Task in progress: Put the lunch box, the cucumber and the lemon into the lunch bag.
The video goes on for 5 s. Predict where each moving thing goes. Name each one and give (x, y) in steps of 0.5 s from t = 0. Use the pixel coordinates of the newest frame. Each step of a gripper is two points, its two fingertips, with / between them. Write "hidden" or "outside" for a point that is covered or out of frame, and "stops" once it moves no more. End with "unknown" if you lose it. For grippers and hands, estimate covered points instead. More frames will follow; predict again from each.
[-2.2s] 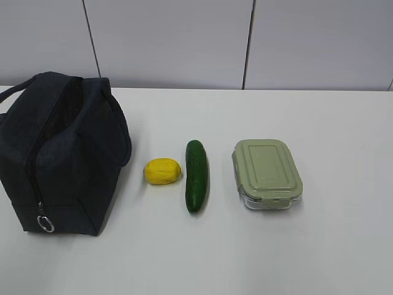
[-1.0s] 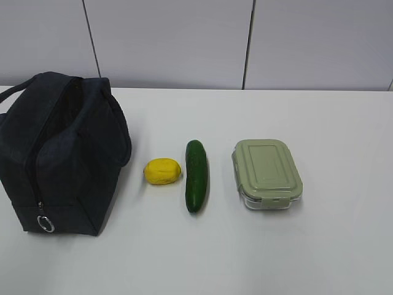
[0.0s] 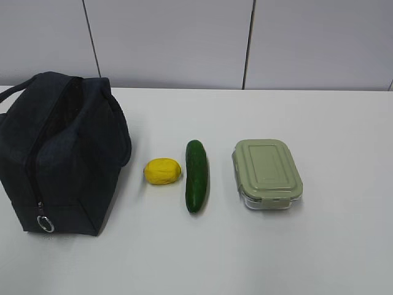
robot's right gripper: outside outside (350, 228)/(373, 227) (323, 182)/(346, 185) (336, 163)/(354, 172) (328, 143)/(337, 157) (320, 150)/(329, 164) (304, 141)/(314, 155) (285, 158)/(296, 171) (281, 164)/(291, 176) (277, 162)/(287, 174)

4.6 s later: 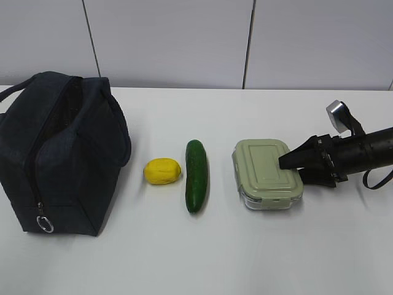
green-lidded lunch box: (267, 174) (267, 174) (266, 174) (265, 174) (263, 174) (260, 175) stops
robot's left gripper: outside outside outside outside outside outside outside outside outside/(7, 104) outside/(6, 114) outside/(15, 114)
robot's right gripper: (280, 165)/(290, 177) (273, 161)/(283, 173) (269, 164)/(279, 174) (267, 165)/(277, 177) stops

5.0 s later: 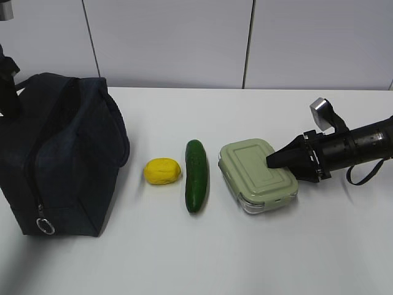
dark navy lunch bag: (63, 155) (62, 155) (58, 157) (58, 157) (58, 157) (58, 152) (64, 144) (72, 135) (80, 127) (90, 132) (97, 137)
green-lidded lunch box: (259, 176) (259, 176) (258, 175) (257, 174) (260, 167) (252, 158) (236, 147) (220, 136) (204, 124) (201, 106) (192, 105)
robot's left gripper: outside/(15, 114) outside/(15, 124) outside outside outside (2, 114)/(2, 114) (12, 113)/(12, 113) (17, 88)/(17, 88) (43, 81)/(43, 81) (66, 91)/(66, 91) (84, 95)/(84, 95)
robot's right gripper: (268, 165)/(275, 175) (268, 165)/(275, 175) (268, 165)/(275, 174) (268, 164)/(274, 173) (270, 156)/(277, 165) (267, 143)/(275, 152) (238, 132)/(246, 140) (227, 109)/(236, 118) (218, 107)/(226, 117) (216, 85)/(224, 96) (201, 83)/(210, 94)

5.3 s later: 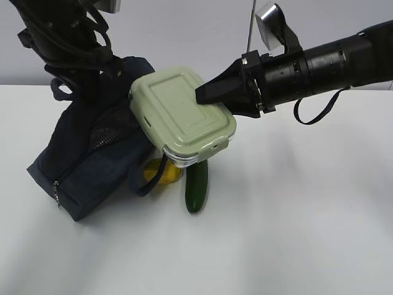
dark navy lunch bag: (97, 139) (97, 141) (98, 143) (104, 145) (116, 148) (116, 150) (114, 154) (112, 155) (108, 157) stops
green-lidded lunch box: (182, 117) (171, 124) (160, 132) (153, 136) (150, 136) (138, 141) (130, 146) (125, 150) (122, 156) (119, 158) (117, 160)
robot's left gripper: (91, 98)/(91, 98) (97, 99)/(97, 99) (100, 100)/(100, 100) (108, 103)/(108, 103) (120, 105)/(120, 105) (124, 106)/(124, 106) (130, 106)/(130, 106) (131, 106)/(131, 106) (131, 106)/(131, 106) (130, 107)/(130, 107) (112, 100)/(112, 100)
robot's right gripper: (197, 97)/(206, 107) (195, 109)/(203, 119) (184, 109)/(193, 118) (163, 117)/(172, 124) (155, 108)/(166, 116) (139, 113)/(150, 120) (135, 115)/(147, 121) (129, 121)/(142, 126) (127, 125)/(141, 129) (121, 125)/(137, 131) (165, 95)/(174, 107)

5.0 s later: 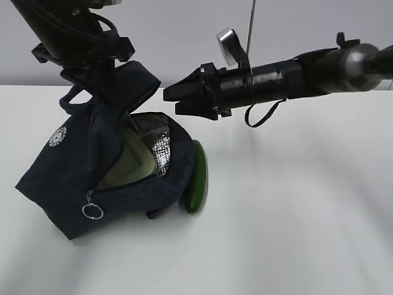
dark navy lunch bag: (107, 154) (90, 148) (80, 147) stops
green-lidded lunch box: (117, 160) (101, 153) (90, 150) stops
green cucumber: (195, 176) (195, 176) (195, 176) (195, 176) (195, 176) (195, 176) (193, 176) (192, 152) (178, 122) (144, 122) (120, 123)
yellow lemon: hidden (168, 157) (168, 157) (168, 157) (168, 157) (166, 158) (160, 159) stops
robot's left gripper: (112, 100)/(112, 100) (83, 94)/(83, 94) (67, 96)/(68, 96) (65, 96)/(67, 96) (66, 94)/(69, 95) (67, 93)/(70, 94) stops
robot's right gripper: (165, 95)/(174, 107) (173, 76)/(183, 88) (187, 113)/(200, 120) (185, 149)/(202, 148) (195, 157)/(214, 153) (184, 173)/(204, 170) (183, 183)/(202, 181) (190, 173)/(204, 170) (172, 130)/(187, 130) (132, 130)/(148, 134) (107, 125)/(120, 134)

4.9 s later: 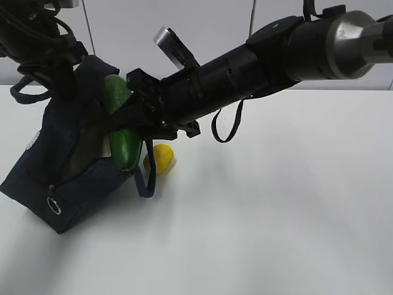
dark navy lunch bag: (79, 147) (79, 147) (80, 147) (80, 147) (79, 146) (80, 146) (79, 146) (73, 143) (69, 142) (65, 142) (62, 142)
green-lidded lunch box: (88, 150) (88, 151) (88, 152) (87, 153) (87, 154) (89, 152) (87, 151) (81, 148) (77, 146) (73, 145) (69, 144)
green cucumber: (121, 123) (117, 125) (114, 127) (103, 135) (97, 140) hidden hidden hidden hidden hidden hidden
robot's left gripper: (68, 94)/(71, 95) (71, 95)/(74, 95) (75, 95)/(79, 95) (77, 95)/(80, 95) (77, 95)/(80, 95) (77, 95)/(80, 95) (75, 95)/(78, 95) (54, 93)/(57, 93) (46, 92)/(49, 92) (39, 92)/(43, 92) (35, 91)/(39, 92)
robot's right gripper: (110, 126)/(124, 135) (101, 134)/(114, 144) (102, 131)/(115, 140) (93, 128)/(106, 136) (82, 130)/(104, 141) (84, 121)/(107, 133) (129, 99)/(152, 105) (166, 117)/(190, 117) (162, 116)/(187, 118) (154, 142)/(180, 146) (153, 146)/(177, 152)

